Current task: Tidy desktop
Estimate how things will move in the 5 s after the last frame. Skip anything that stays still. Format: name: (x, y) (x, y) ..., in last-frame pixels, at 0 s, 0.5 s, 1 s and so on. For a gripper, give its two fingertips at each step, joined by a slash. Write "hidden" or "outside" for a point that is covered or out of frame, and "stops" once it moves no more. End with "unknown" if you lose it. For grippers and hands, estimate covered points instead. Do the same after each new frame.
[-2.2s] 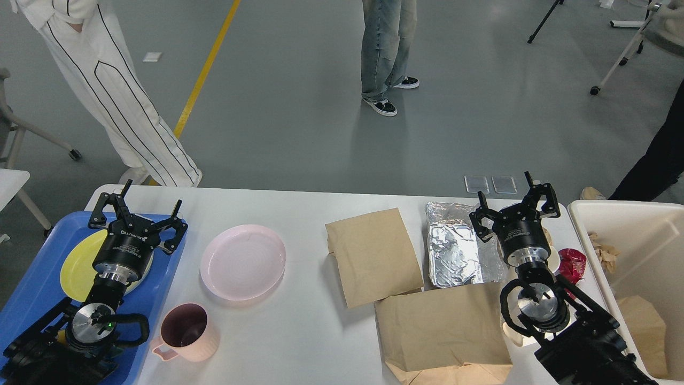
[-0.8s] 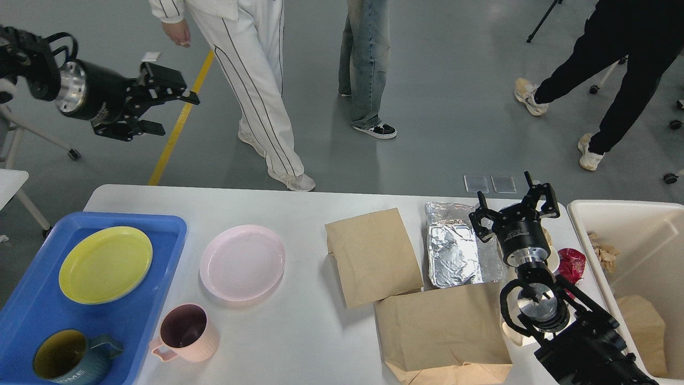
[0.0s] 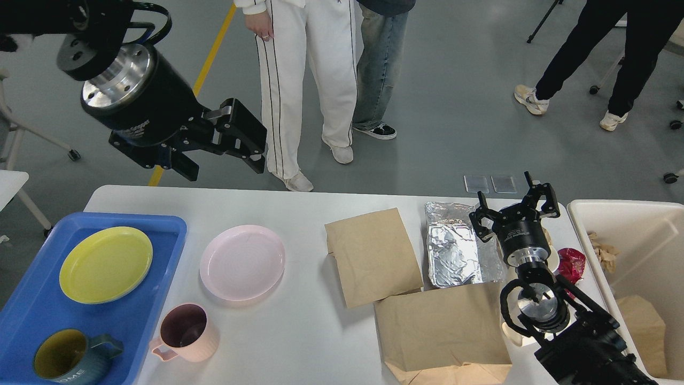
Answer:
pink mug: (187, 333) (187, 333) (187, 333) (187, 333) (187, 333) (188, 332) (195, 328) (189, 319) (132, 276) (75, 233) (23, 246)
robot's left gripper: (267, 164)/(207, 170) (234, 180)/(171, 193) (188, 238)/(124, 251) (182, 264)/(130, 286) (197, 311)/(151, 320) (182, 318)/(149, 321) (186, 330)/(186, 330) (183, 319)/(183, 319) (121, 250)/(121, 250) (77, 212)/(77, 212) outside

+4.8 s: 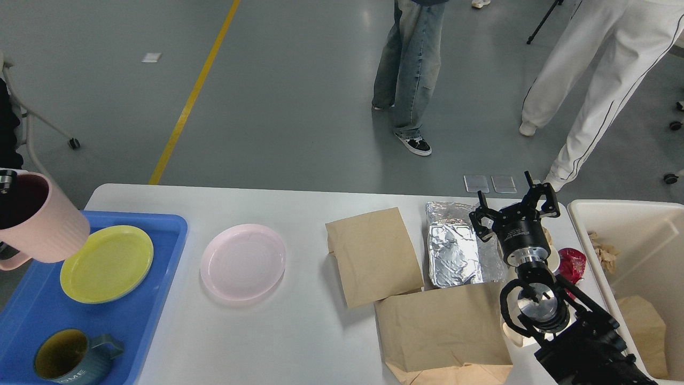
pink mug: (35, 218) (0, 300) (0, 329) (2, 335) (7, 339) (17, 341) stops
robot's left gripper: outside outside outside outside outside outside outside (128, 183)/(65, 193) (241, 183)/(180, 194) (239, 206)/(186, 220) (219, 222)/(185, 253)

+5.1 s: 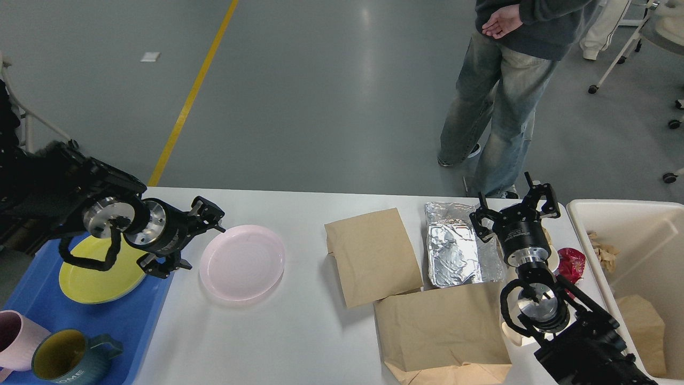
pink plate: (243, 263) (243, 263) (244, 262) (247, 260) (248, 261) (246, 263) (218, 232) (183, 189) (121, 191) (40, 192) (50, 208)
robot's left gripper: (221, 230)/(190, 264) (219, 265)/(192, 298) (222, 278)/(208, 295) (224, 282)/(218, 290) (221, 289)/(218, 293) (220, 292)/(220, 292) (172, 249)/(172, 249) (137, 217)/(137, 217) (60, 218)/(60, 218) outside (6, 249)/(6, 249)

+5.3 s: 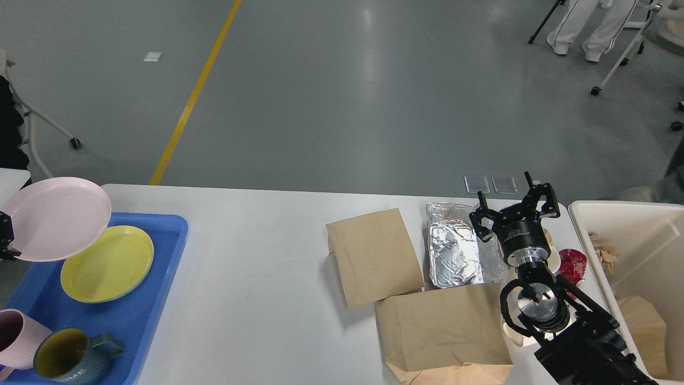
pink plate: (56, 219) (56, 216) (52, 219) (91, 251) (101, 263) (99, 262) (98, 263) (107, 264) stops
robot's left gripper: (10, 251)/(10, 251) (14, 249)/(14, 249) (0, 250)/(0, 250) (62, 288)/(62, 288) (63, 302)/(63, 302) (64, 288)/(57, 299) (43, 244)/(25, 287) (58, 134)/(77, 176) (95, 122)/(139, 147) (114, 148)/(158, 172) (122, 169)/(165, 189)

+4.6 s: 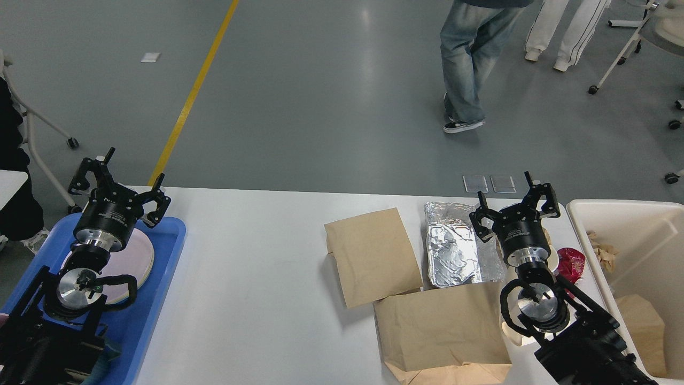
robot's left gripper: (116, 152)/(160, 175) (123, 169)/(167, 189) (109, 174)/(156, 190) (123, 171)/(168, 187) stops
robot's right gripper: (523, 171)/(481, 190) (523, 171)/(481, 190) (523, 171)/(481, 189) (523, 171)/(481, 190) (523, 171)/(481, 189) (522, 171)/(480, 190) (592, 143)/(542, 161) (601, 143)/(550, 161) (568, 150)/(523, 172) (575, 140)/(530, 167) (576, 142)/(539, 175)

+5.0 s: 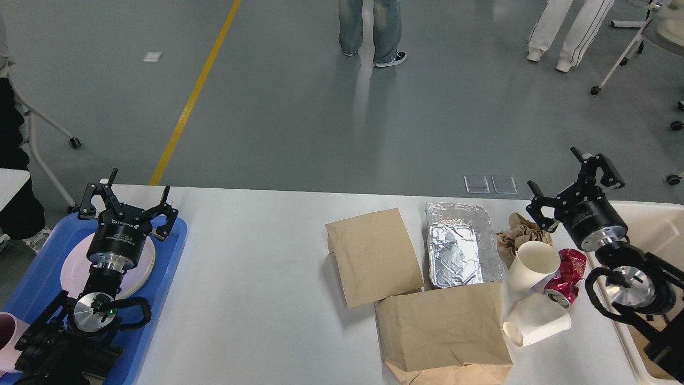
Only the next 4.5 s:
large brown paper bag: (444, 337) (444, 337) (444, 337) (444, 337) (444, 337) (444, 337) (444, 337) (439, 351) (441, 357) (449, 314)
robot's right gripper: (574, 144)/(536, 176) (533, 120)/(534, 162) (494, 141)/(536, 160) (532, 210)/(599, 209) (507, 226)/(567, 232) (482, 309)/(532, 318) (481, 337)/(526, 348) (470, 365)/(470, 365) (467, 372)/(467, 372) (482, 324)/(482, 324)

